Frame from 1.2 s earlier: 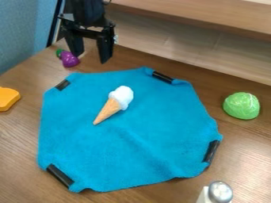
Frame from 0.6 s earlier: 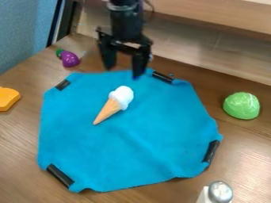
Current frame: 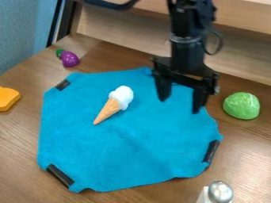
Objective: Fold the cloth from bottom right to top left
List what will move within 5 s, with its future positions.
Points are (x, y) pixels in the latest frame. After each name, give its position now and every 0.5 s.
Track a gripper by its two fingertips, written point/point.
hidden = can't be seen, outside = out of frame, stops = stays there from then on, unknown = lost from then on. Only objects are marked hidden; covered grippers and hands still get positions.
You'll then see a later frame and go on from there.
blue cloth with black tabs: (125, 130) (125, 130) (126, 130) (128, 131) (122, 131) (113, 126) (106, 118) (101, 116) (98, 120) (95, 123) (96, 123)
toy ice cream cone: (115, 104) (115, 104) (116, 104) (121, 106) (123, 107) hidden hidden hidden hidden hidden hidden
black robot gripper: (163, 101)/(195, 113) (191, 133)/(227, 150) (194, 144)/(224, 159) (202, 149)/(215, 156) (198, 131)/(205, 134) (167, 103)/(173, 105) (123, 77)/(128, 78) (102, 79)/(107, 79) (94, 92)/(100, 92) (87, 101)/(95, 102) (82, 97)/(100, 99)

